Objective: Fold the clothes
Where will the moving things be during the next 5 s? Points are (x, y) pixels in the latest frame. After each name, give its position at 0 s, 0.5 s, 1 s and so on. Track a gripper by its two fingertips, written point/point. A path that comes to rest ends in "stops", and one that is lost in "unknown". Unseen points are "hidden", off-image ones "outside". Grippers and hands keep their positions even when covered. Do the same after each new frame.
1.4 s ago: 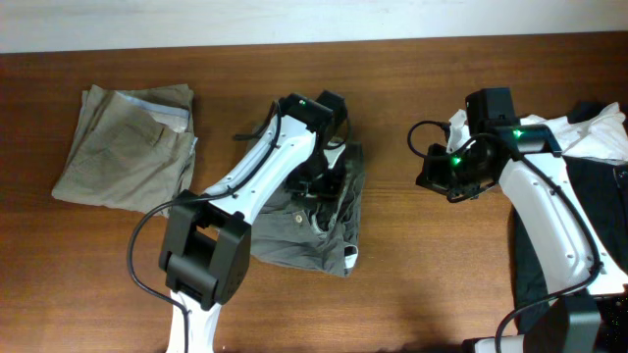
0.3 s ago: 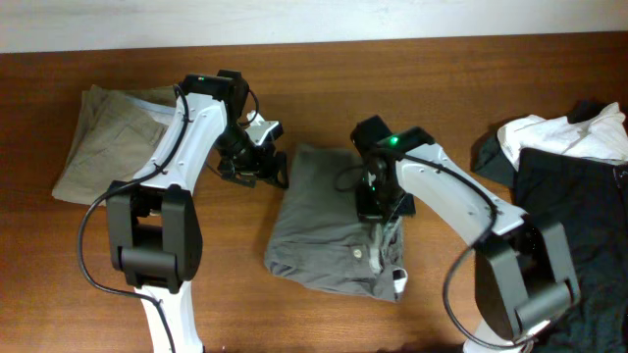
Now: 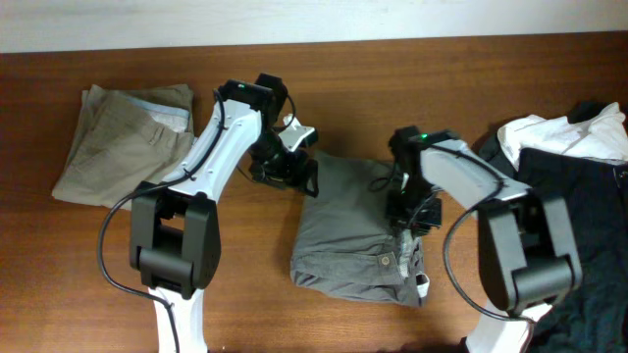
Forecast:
grey shorts: (359, 231) (359, 233) (359, 235) (359, 236) (359, 236) (376, 243) (384, 245) (360, 210) (226, 67) (142, 102) (138, 123)
folded khaki shorts: (130, 149) (130, 149) (130, 149) (130, 149) (130, 149) (130, 149) (130, 149) (130, 149) (131, 150) (133, 155) (127, 165)
robot's left gripper: (287, 187)/(317, 193) (324, 220)/(325, 220) (301, 213)/(306, 215) (309, 230)/(312, 231) (292, 187)/(318, 193) (324, 223)/(347, 225) (328, 223)/(349, 218) (355, 227)/(355, 226) (186, 42)/(187, 41) (114, 117)/(114, 116) (86, 148)/(103, 125)
robot's right gripper: (398, 236)/(410, 238) (409, 225)/(409, 225) (389, 235)/(391, 235) (404, 286)/(404, 286) (391, 240)/(391, 240) (389, 248)/(390, 248) (388, 244)/(388, 244) (390, 245)/(390, 245) (396, 193)/(396, 193) stops

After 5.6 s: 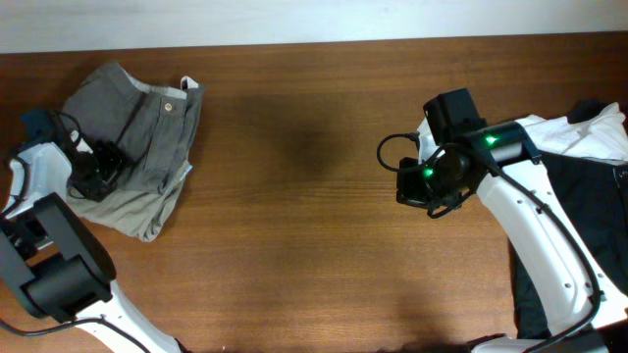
grey shorts: (137, 129) (142, 112) (135, 155) (110, 54) (127, 62) (149, 83) (164, 103) (158, 118) (151, 125) stops
robot's left gripper: (116, 188)/(136, 163) (124, 127)/(124, 126) (117, 181)/(117, 181) (81, 12)/(81, 12) outside outside (132, 101)/(132, 101) (130, 63)/(130, 63) (111, 157)/(116, 155) (74, 152)/(99, 145) (128, 185)/(156, 177)
robot's right gripper: (400, 198)/(401, 198) (397, 190)/(398, 191) (397, 189)/(398, 189) (399, 191)/(400, 191) (401, 195)/(401, 195) (400, 197)/(400, 197) (397, 193)/(397, 194) (399, 202)/(399, 202) (397, 197)/(397, 197) (379, 179)/(406, 182) (376, 179)/(413, 182)

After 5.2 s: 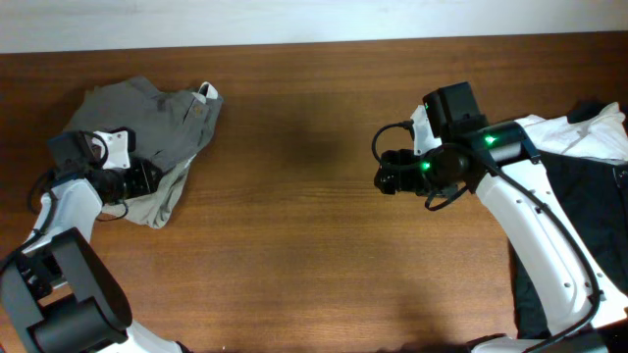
grey shorts: (148, 126) (152, 155) (150, 159) (150, 160) (147, 154) (123, 135) (107, 140) stops
folded khaki shorts: (128, 160) (130, 167) (130, 166) (131, 166) (125, 160) (97, 147) (87, 151) stops
robot's left gripper: (148, 177)/(163, 174) (149, 202)/(165, 194) (96, 156)/(96, 156) (87, 159)/(93, 156) (140, 146)/(140, 146) (84, 146)/(105, 127) (105, 140)/(164, 152) (118, 139)/(177, 155) stops
robot's right gripper: (377, 181)/(415, 184) (378, 185)/(416, 188) (378, 186)/(417, 188) (380, 190)/(419, 193) (380, 190)/(419, 193) (382, 194)/(420, 197) (424, 124)/(484, 125) (424, 134)/(484, 133) (488, 178)/(553, 184) (451, 237)/(501, 241) (450, 236)/(501, 240)

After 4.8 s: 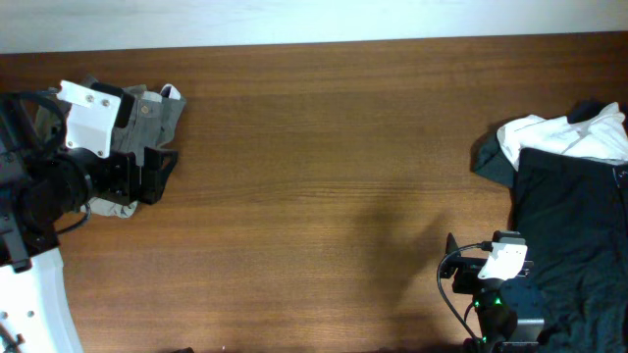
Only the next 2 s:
robot's left gripper: (118, 139)/(176, 155) (118, 123)/(179, 139) (150, 185)/(211, 191) (164, 223)/(218, 224) (164, 223)/(218, 224)

